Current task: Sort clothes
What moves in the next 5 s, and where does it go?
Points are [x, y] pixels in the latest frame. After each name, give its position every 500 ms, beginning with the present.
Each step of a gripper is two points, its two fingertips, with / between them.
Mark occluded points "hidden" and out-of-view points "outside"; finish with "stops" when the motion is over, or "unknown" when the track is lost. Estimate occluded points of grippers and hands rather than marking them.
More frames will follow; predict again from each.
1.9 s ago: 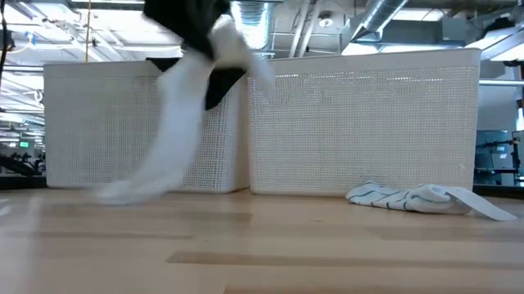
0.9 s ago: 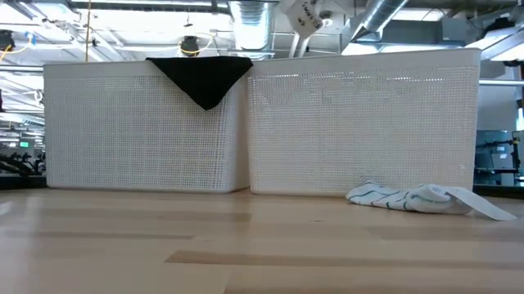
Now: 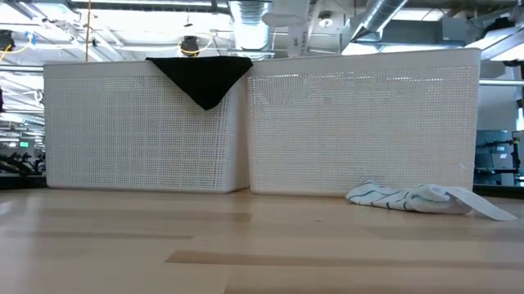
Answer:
white sock: [295, 18] [337, 24] [345, 38] [352, 49] hidden hidden hidden hidden hidden hidden hidden
striped white sock: [426, 200] [426, 200] [426, 200] [426, 200] [426, 200] [426, 200] [426, 200] [426, 200] [426, 200] [395, 138] [361, 80]
left gripper: outside outside outside [285, 16]/[275, 6] [277, 42]/[264, 27] [258, 47]/[247, 27] [232, 72]/[246, 62] [233, 96]/[251, 64] [234, 96]/[251, 64] [248, 70]/[250, 37] [259, 49]/[248, 16]
right gripper: outside outside outside [355, 65]/[368, 67] [348, 74]/[373, 77] [357, 54]/[382, 55] [406, 41]/[429, 29] [437, 106]/[472, 93] [418, 194]/[439, 201] [400, 103]/[413, 110] [385, 29]/[392, 38]

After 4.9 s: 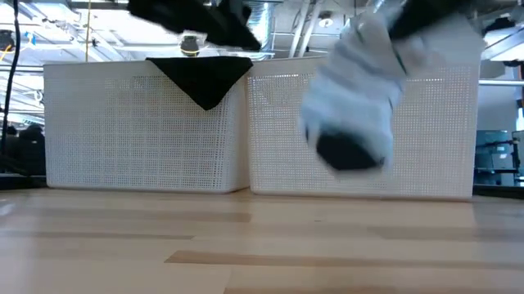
striped white sock: [370, 88] [326, 49] [291, 19] [295, 21] [293, 23] [292, 9] [300, 10] [325, 39] [321, 54] hidden hidden
left gripper: [259, 49]/[248, 16] outside outside outside outside outside outside [317, 30]/[322, 21] [309, 56]/[314, 48] [292, 36]/[291, 30] [275, 16]/[267, 11]

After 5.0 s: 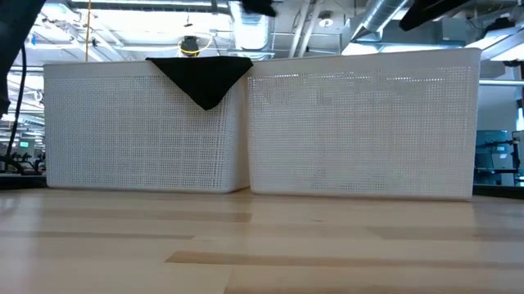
left gripper: [275, 16]/[267, 11] [233, 48]/[233, 35] [206, 73]/[220, 72] [208, 86]/[221, 83] [199, 64]/[214, 62] [218, 21]/[221, 11] outside outside outside [126, 19]/[133, 5] [123, 43]/[131, 15]

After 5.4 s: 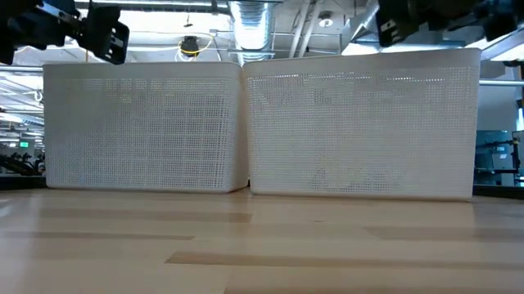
left gripper: [119, 64]/[128, 31] [129, 71]/[137, 37] [129, 87]/[139, 54] [129, 98]/[146, 65] [128, 108]/[148, 80] [115, 123]/[139, 110] [94, 150]/[123, 147] [65, 193]/[96, 190] stops
right gripper: [383, 47]/[378, 15] [433, 23]/[429, 2] [435, 69]/[433, 33] [428, 95]/[425, 62] [424, 120]/[416, 90] [428, 133]/[416, 106] [431, 140]/[417, 113] stops

